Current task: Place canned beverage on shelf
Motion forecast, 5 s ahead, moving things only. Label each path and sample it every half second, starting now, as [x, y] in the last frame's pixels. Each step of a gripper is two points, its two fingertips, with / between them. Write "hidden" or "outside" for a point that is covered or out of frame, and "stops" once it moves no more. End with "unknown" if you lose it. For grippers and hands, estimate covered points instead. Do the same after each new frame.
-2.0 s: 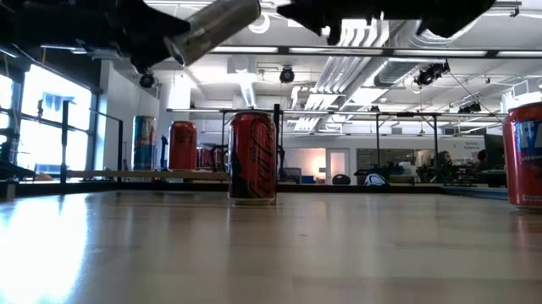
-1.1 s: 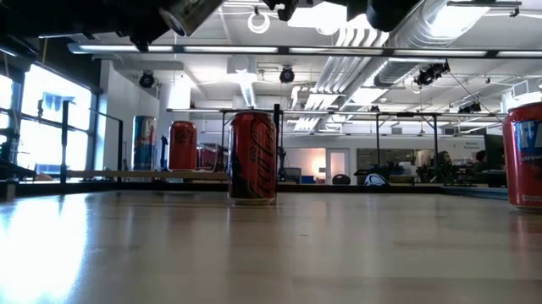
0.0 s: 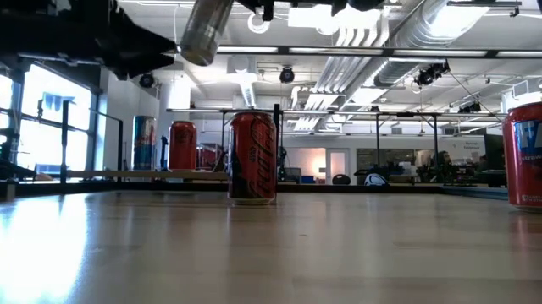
slim silver can: [207, 23] [213, 80] [213, 119] [215, 137] stops
robot's left gripper: [176, 58]/[177, 45] [164, 64]/[159, 48] [164, 65]/[159, 50] [164, 65]/[159, 50] [164, 64]/[159, 50] [164, 64]/[159, 49] [164, 67]/[160, 53] [164, 68]/[160, 55] [164, 72]/[160, 59] [164, 72]/[160, 58] [164, 77]/[160, 62]
robot's right gripper: outside [203, 46]/[205, 53] [203, 84]/[205, 88] [205, 103]/[207, 105] [201, 113]/[205, 113] [200, 104]/[205, 106] [212, 71]/[217, 75] [216, 50]/[216, 50] [207, 66]/[207, 67] [359, 40]/[359, 40] [503, 77]/[510, 78]

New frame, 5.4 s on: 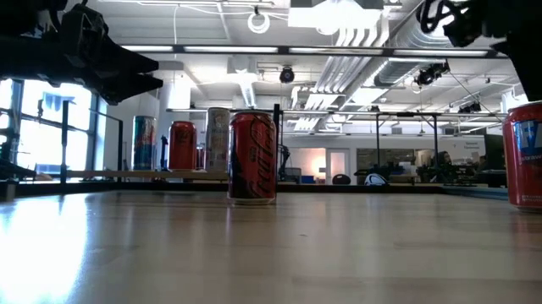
red Fanta can: [538, 156] [538, 157] [534, 156] [534, 156] [534, 156] [534, 156] [531, 156] [527, 156] [521, 155] stops
robot's right gripper: [540, 100]/outside outside [512, 96]/[523, 97] [526, 94]/[528, 96] [508, 97]/[508, 101] [532, 112]/[527, 112] [531, 111]/[524, 113] [516, 112]/[509, 114] [507, 119]/[500, 119] [515, 115]/[507, 117] [512, 73]/[508, 81]

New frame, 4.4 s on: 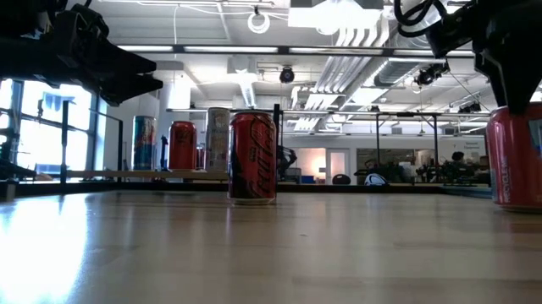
red Fanta can: [524, 156] [520, 156] [520, 156] [495, 158] [489, 158] [489, 158] [472, 159] [472, 159] [472, 159] [461, 158] [442, 157]
robot's right gripper: [517, 118]/[508, 120] [500, 84]/[496, 92] outside outside [507, 103]/[507, 103] outside [489, 142]/[489, 142] [515, 93]/[515, 93] [524, 95]/[524, 95] [501, 138]/[501, 138] [472, 136]/[472, 136]

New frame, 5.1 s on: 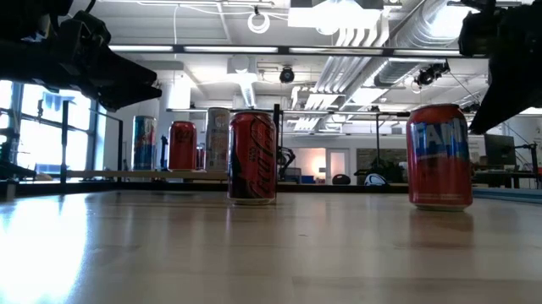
red Fanta can: [439, 157] [439, 157] [432, 158] [426, 159] [419, 160] [391, 126] [315, 65] [249, 63] [236, 105] [239, 127] [241, 140]
robot's right gripper: [474, 132]/[474, 133] [463, 90]/[463, 101] [437, 114]/[438, 121] [418, 116]/[422, 122] [412, 120]/[417, 126] [393, 89]/[395, 100] [316, 6]/[321, 23] [235, 13]/[240, 23] [233, 85]/[237, 90] [235, 104]/[239, 108] [234, 116]/[239, 119]

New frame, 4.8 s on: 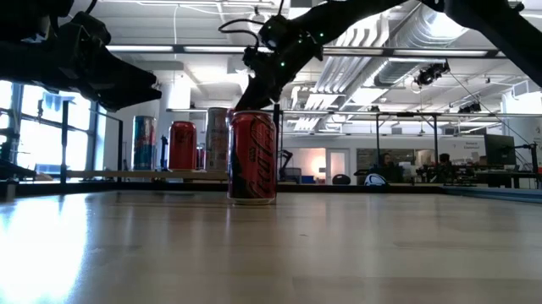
robot's left gripper: [162, 93]/[157, 80] [162, 93]/[157, 80] [162, 93]/[157, 80] [162, 93]/[157, 80] [162, 91]/[157, 78] [161, 94]/[161, 90] [160, 61]/[160, 61] [159, 48]/[159, 48] [119, 36]/[119, 36] outside outside
robot's right gripper: [235, 108]/[240, 112] [238, 118]/[243, 122] [244, 117]/[251, 120] [242, 113]/[251, 117] [247, 93]/[254, 94] [221, 69]/[221, 69] [170, 53]/[170, 53] [209, 32]/[209, 32] [292, 33]/[292, 33] [305, 3]/[305, 3] [306, 6]/[306, 6]

